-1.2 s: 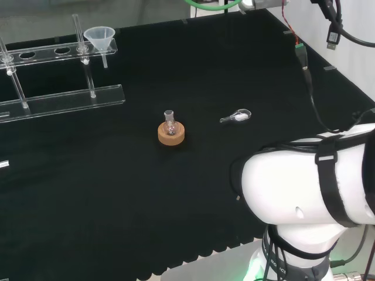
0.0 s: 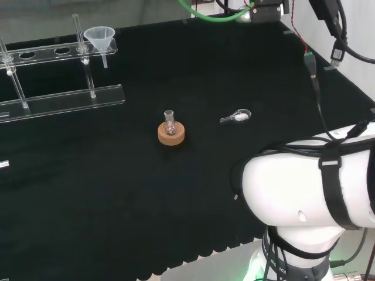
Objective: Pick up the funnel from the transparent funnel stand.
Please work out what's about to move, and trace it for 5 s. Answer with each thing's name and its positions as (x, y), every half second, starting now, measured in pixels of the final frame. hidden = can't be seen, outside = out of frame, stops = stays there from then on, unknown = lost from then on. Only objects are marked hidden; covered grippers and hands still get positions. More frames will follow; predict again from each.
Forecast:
robot's hand: outside outside outside outside outside (90, 6) (95, 15) (86, 23) (88, 27) (87, 23) (87, 31)

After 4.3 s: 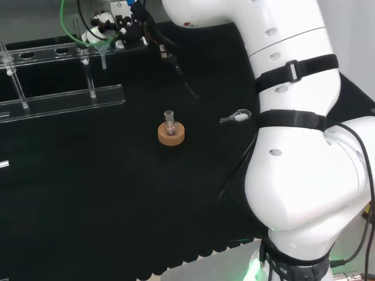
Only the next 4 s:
translucent plastic funnel: (100, 42) (100, 42) (100, 43) (99, 44) (98, 47) (99, 46) (102, 30) (112, 6) hidden
robot's hand: (88, 31) (88, 35) (89, 32) (88, 38) (85, 41) (89, 44) (86, 33) outside outside

